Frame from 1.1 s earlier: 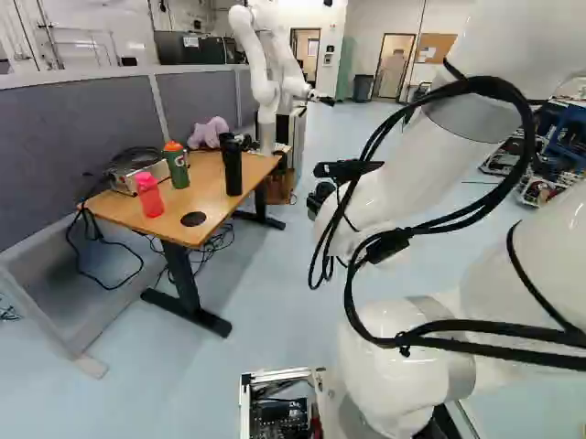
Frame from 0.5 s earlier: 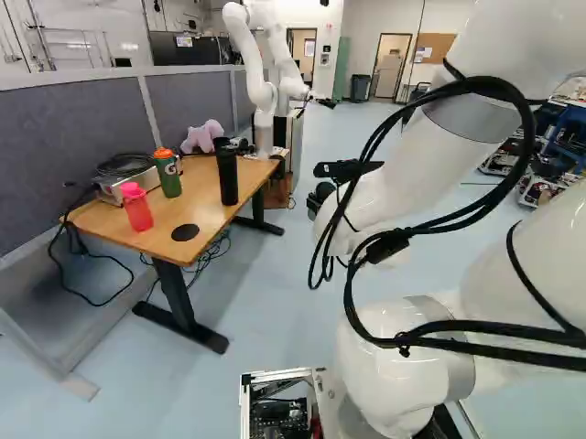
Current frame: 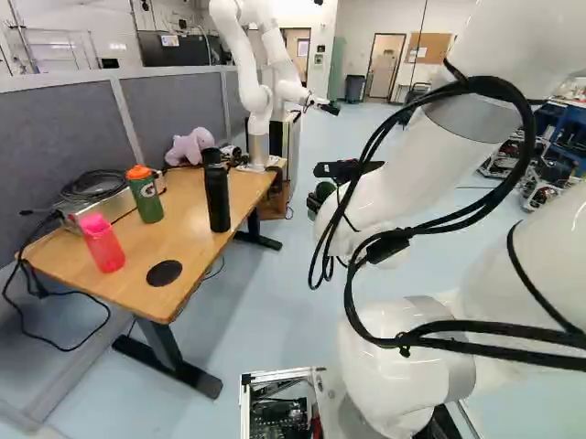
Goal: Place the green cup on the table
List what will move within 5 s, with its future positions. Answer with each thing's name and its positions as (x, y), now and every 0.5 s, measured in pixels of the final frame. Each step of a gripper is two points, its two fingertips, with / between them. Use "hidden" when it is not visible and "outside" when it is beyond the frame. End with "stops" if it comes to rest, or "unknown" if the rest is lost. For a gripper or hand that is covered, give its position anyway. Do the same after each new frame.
green cup: (323, 200) (322, 198) (303, 192) (280, 185) (263, 175) (250, 168) (244, 171) (241, 178) (237, 187) (235, 190) (234, 191)
robot gripper: (309, 197)/(333, 201) (309, 195)/(332, 199) (290, 188)/(314, 194) (268, 182)/(292, 188) (251, 174)/(275, 177) (238, 166)/(262, 170) (232, 167)/(255, 170) (229, 171)/(252, 174) (226, 179)/(249, 181) stops

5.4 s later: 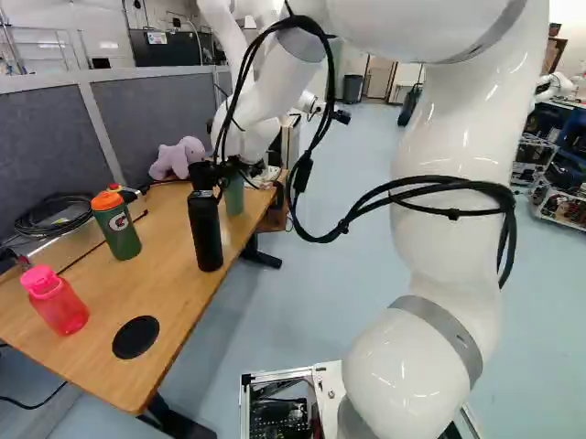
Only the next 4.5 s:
robot gripper: (222, 182)/(247, 184) (225, 181)/(254, 184) (229, 179)/(260, 184) (247, 177)/(277, 184) (251, 177)/(280, 185) (262, 182)/(291, 190) (274, 187)/(304, 196) (283, 192)/(315, 201) (291, 196)/(325, 204) (297, 198)/(331, 206)

